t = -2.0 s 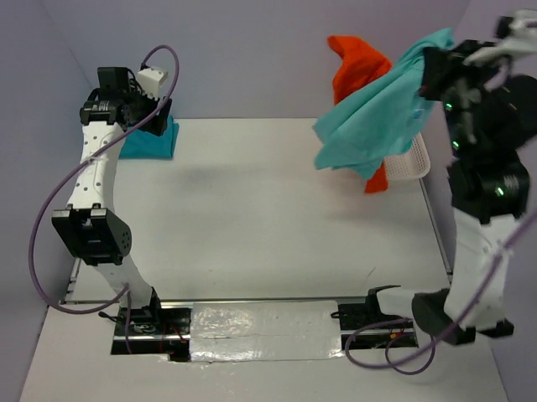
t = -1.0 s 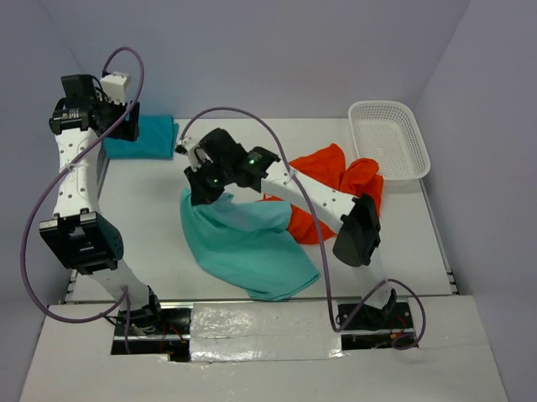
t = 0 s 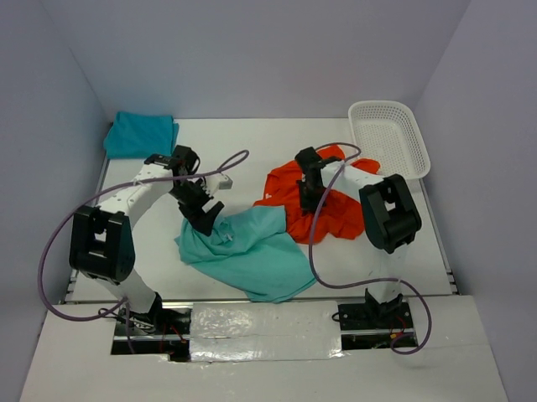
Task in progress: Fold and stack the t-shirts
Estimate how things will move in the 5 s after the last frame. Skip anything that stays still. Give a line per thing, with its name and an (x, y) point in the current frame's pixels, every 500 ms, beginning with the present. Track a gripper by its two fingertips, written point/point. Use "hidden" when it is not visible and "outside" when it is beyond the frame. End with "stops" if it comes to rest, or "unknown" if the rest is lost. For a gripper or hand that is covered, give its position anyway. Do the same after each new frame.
light turquoise t-shirt: (245, 251) (245, 251) (245, 251) (245, 251) (246, 243) (257, 145) (300, 170) (317, 208) (313, 212) (312, 212) (292, 214)
orange t-shirt: (319, 196) (363, 109) (399, 141) stops
robot's left gripper: (199, 218)/(210, 234) (198, 202)/(211, 220) (177, 181)/(195, 197) (132, 202)/(154, 209) (141, 216)/(163, 228) (127, 162)/(155, 172) (166, 169)/(187, 184) (194, 165)/(211, 180) (176, 158)/(196, 170) (164, 163)/(185, 174) (162, 159)/(184, 171)
robot's right gripper: (306, 215)/(306, 215) (402, 72)/(403, 73) (373, 120)/(401, 126) (214, 202)/(233, 185) (203, 238)/(204, 237) (240, 112)/(240, 112) (288, 245)/(304, 236) (301, 184)/(319, 187) (240, 202)/(254, 198) (273, 198)/(298, 196) (286, 187)/(294, 187)

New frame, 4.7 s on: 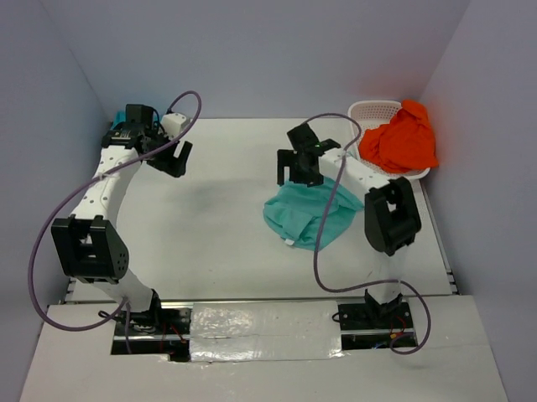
light turquoise t-shirt: (311, 212) (280, 216) (259, 231) (253, 231) (252, 231) (252, 231) (258, 195) (271, 133) (270, 176) (269, 188) (267, 188)
robot's left gripper: (164, 161)/(185, 172) (161, 158)/(182, 169) (186, 160)/(204, 172) (249, 170)/(264, 182) (249, 173)/(262, 182) (253, 185)/(260, 190) (255, 170)/(255, 170) (178, 47)/(178, 47) (193, 220)/(193, 220) (185, 232)/(185, 232) (178, 230)/(178, 230)
robot's right gripper: (283, 185)/(308, 185) (269, 200)/(269, 200) (248, 254)/(261, 235) (284, 245)/(307, 238) (293, 265)/(314, 265) (289, 269)/(304, 270) (305, 246)/(305, 246) (356, 126)/(356, 126) (317, 251)/(339, 253) (325, 194)/(331, 196) (302, 183)/(315, 185)

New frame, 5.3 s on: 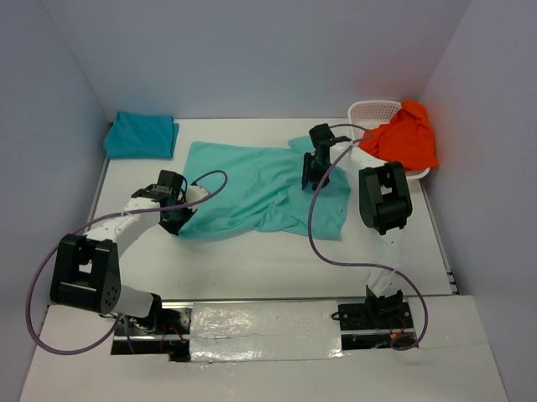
light turquoise t-shirt: (267, 188) (267, 169) (253, 120) (248, 144) (248, 172) (248, 199) (248, 206) (248, 206) (249, 198) (249, 193) (248, 193)
robot's left gripper: (178, 230)/(178, 230) (176, 212)/(176, 212) (151, 72)/(151, 72) (168, 191)/(168, 191) (155, 224)/(160, 232) (160, 255)/(157, 278) (170, 261)/(158, 285) (165, 263)/(165, 263) (167, 231)/(167, 231) (166, 228)/(166, 228) (160, 229)/(160, 229)
robot's right gripper: (303, 188)/(311, 189) (307, 170)/(307, 170) (357, 55)/(357, 55) (326, 191)/(326, 191) (315, 229)/(315, 229) (316, 228)/(316, 228) (318, 233)/(318, 233) (320, 234)/(320, 234) (323, 193)/(323, 193) (320, 183)/(320, 183) (315, 182)/(315, 182)

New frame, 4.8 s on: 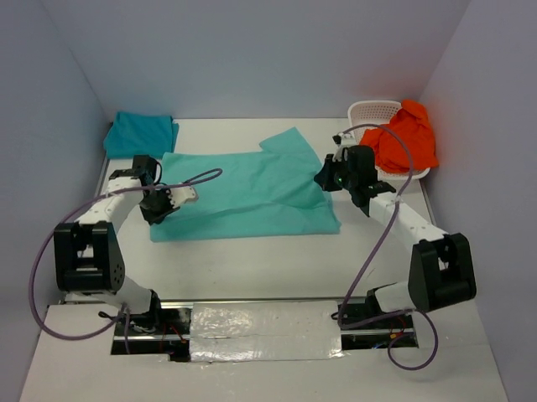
light turquoise t-shirt: (248, 193) (248, 193) (248, 193) (248, 193) (246, 203) (245, 224) (245, 224) (245, 224) (243, 224) (241, 225) (239, 234)
robot's left gripper: (161, 222)/(161, 222) (162, 226)/(162, 226) (131, 192)/(153, 204) (145, 231)/(161, 235) (154, 239)/(154, 239) (134, 259)/(154, 267) (129, 188)/(149, 188) (143, 186)/(165, 185) (155, 181)/(170, 180) (167, 188)/(167, 188) (159, 201)/(159, 201)
robot's right gripper: (315, 178)/(315, 178) (310, 180)/(310, 180) (316, 185)/(340, 190) (319, 216)/(334, 221) (330, 237)/(330, 237) (330, 237)/(350, 249) (292, 140)/(313, 144) (289, 155)/(304, 160) (291, 159)/(291, 159) (291, 163)/(291, 163) (303, 177)/(303, 177)

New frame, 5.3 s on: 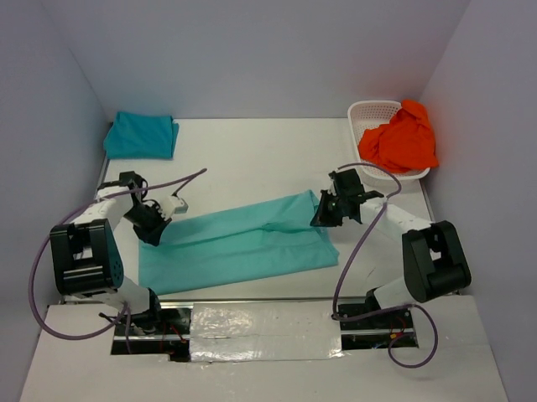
light turquoise t-shirt: (237, 246) (235, 248) (233, 250) (233, 250) (233, 250) (233, 250) (233, 250) (232, 249) (233, 237) (249, 203) (253, 197)
robot's left gripper: (158, 243)/(158, 243) (152, 230)/(152, 230) (151, 250)/(151, 250) (135, 210)/(148, 233) (142, 230)/(142, 230) (141, 237)/(141, 237) (131, 224)/(149, 233) (134, 225)/(149, 232) (129, 214)/(146, 223) (145, 206)/(157, 221) (175, 230)/(172, 245)
robot's right gripper: (311, 223)/(311, 223) (310, 221)/(310, 221) (309, 233)/(309, 233) (301, 220)/(310, 218) (265, 218)/(265, 218) (264, 250)/(264, 250) (279, 225)/(299, 224) (315, 255)/(333, 263) (320, 233)/(320, 233) (297, 144)/(318, 150) (282, 201)/(306, 206)

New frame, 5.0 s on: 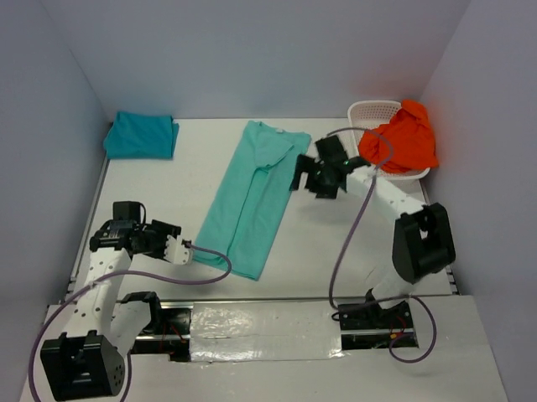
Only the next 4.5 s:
light turquoise t-shirt: (253, 197) (253, 197) (255, 197) (261, 199) (267, 204) (272, 207) (272, 194) (270, 179) (270, 175) (271, 174)
robot's left gripper: (173, 229)/(170, 244) (184, 229)/(181, 242) (189, 226)/(187, 239) (211, 219)/(208, 230) (241, 270)/(225, 281) (245, 272)/(235, 279) (245, 257)/(245, 257) (243, 182)/(243, 182) (246, 168)/(246, 168) (245, 163)/(248, 169)
robot's right gripper: (290, 191)/(314, 197) (255, 272)/(267, 275) (248, 275)/(248, 275) (287, 276)/(287, 276) (292, 279)/(305, 286) (301, 280)/(310, 285) (300, 257)/(300, 257) (300, 183)/(300, 183) (304, 177)/(304, 177) (299, 170)/(307, 174)

